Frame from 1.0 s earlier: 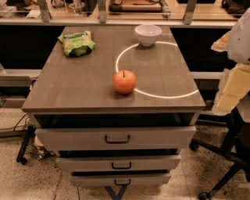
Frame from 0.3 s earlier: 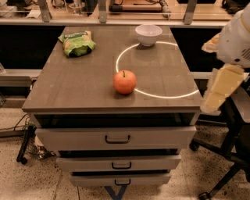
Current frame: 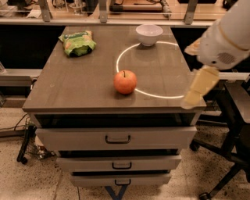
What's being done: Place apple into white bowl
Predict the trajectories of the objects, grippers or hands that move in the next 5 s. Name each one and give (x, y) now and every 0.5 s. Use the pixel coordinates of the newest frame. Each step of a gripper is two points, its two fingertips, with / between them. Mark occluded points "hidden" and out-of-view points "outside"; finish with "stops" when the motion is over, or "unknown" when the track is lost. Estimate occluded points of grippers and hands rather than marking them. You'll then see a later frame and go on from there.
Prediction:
red apple: (125, 82) (125, 82) (125, 82) (125, 82) (125, 82) (124, 81) (138, 63) (151, 45) (149, 41) (144, 25) (142, 9)
robot gripper with yellow fingers: (186, 106)/(186, 51) (154, 97)/(159, 50) (136, 96)/(144, 52) (122, 98)/(132, 58) (115, 100)/(125, 66) (116, 90)/(122, 71) (130, 71)/(137, 52) (143, 53)/(150, 33) (139, 48)/(148, 29) (135, 33)/(143, 15) (132, 18)/(141, 2)

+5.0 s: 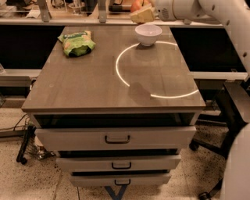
red apple: (142, 9) (145, 7) (149, 10) (148, 15) (146, 20) (148, 24) (148, 32) stops
robot gripper with yellow fingers: (132, 18)/(141, 2) (135, 14)/(143, 1) (139, 14)/(146, 3) (138, 18)/(146, 8) (137, 22)/(145, 12) (137, 24)/(146, 15) (134, 27)/(149, 16) (137, 26)/(153, 15) (145, 24)/(159, 11) (159, 16)/(174, 5) outside

